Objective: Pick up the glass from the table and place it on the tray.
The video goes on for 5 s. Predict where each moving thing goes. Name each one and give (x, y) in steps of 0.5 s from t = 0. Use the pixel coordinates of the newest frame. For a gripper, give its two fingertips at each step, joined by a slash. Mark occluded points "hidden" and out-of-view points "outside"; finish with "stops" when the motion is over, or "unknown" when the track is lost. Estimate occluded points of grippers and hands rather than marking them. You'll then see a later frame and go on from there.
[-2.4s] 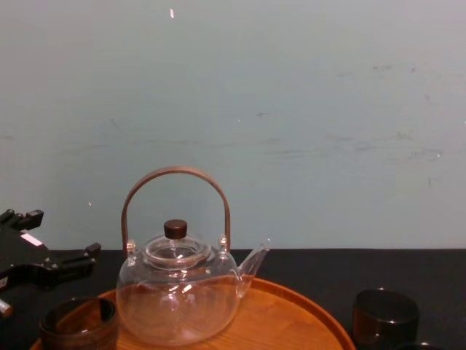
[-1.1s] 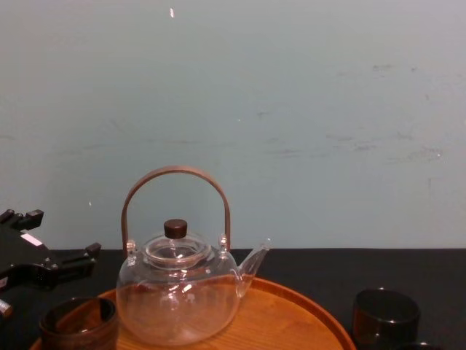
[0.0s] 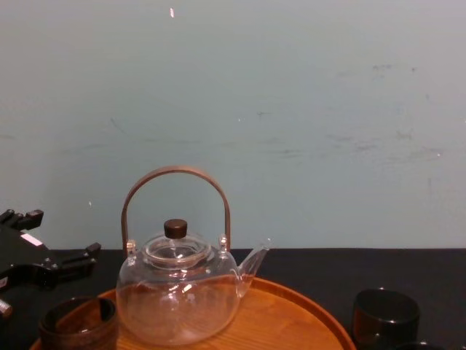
dark tinted glass: (421, 349) (420, 349) (423, 349) (410, 338) (388, 317) (345, 313) (302, 322) (281, 341) (275, 344) (269, 348) (267, 349)
right gripper: outside outside (399, 349)/(430, 349) (385, 344)/(416, 328) (362, 334)/(394, 290) (322, 335)/(350, 284) (278, 346)/(307, 292) (262, 349)/(285, 309) (258, 349)/(280, 323) (253, 349)/(275, 337) (252, 349)/(274, 346)

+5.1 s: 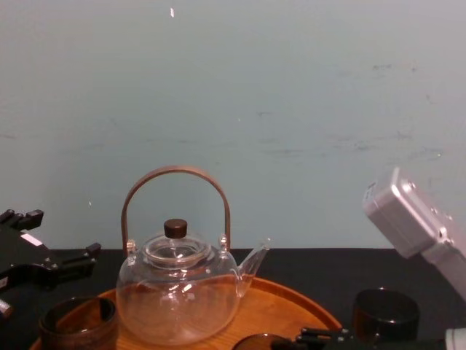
right gripper: (252, 349)/(275, 348) (249, 349)/(276, 346) (249, 349)/(275, 346) (264, 349)/(287, 341) (319, 349)/(341, 334) (378, 349)/(400, 327) (409, 346)/(442, 319) (411, 335)/(450, 302) (401, 335)/(441, 302) (383, 337)/(421, 304) (370, 336)/(406, 303)

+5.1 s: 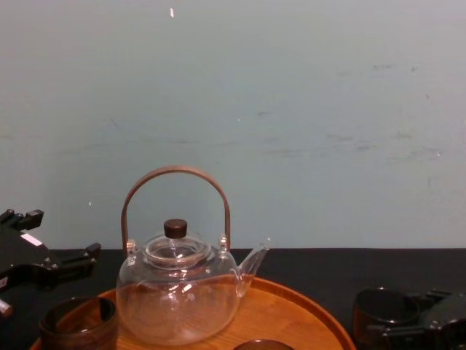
dark tinted glass: (385, 325) (385, 325) (385, 325) (386, 324) (387, 322) (391, 292) (355, 266) (321, 271) (300, 288) (297, 305) (297, 318)
right gripper: (368, 336)/(404, 303) (361, 337)/(397, 305) (360, 337)/(394, 306) (360, 337)/(393, 306) (362, 334)/(395, 303) (367, 299)/(400, 271) (331, 273)/(362, 243) (297, 280)/(327, 248) (277, 298)/(308, 265) (274, 318)/(304, 282) (275, 330)/(305, 294)

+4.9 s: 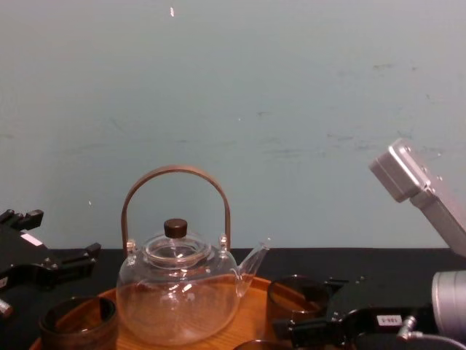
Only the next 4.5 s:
right gripper: (275, 329)/(305, 293) (275, 334)/(307, 297) (275, 335)/(308, 297) (277, 334)/(311, 295) (297, 327)/(330, 286) (357, 316)/(388, 275) (394, 285)/(434, 252) (402, 266)/(451, 241) stops

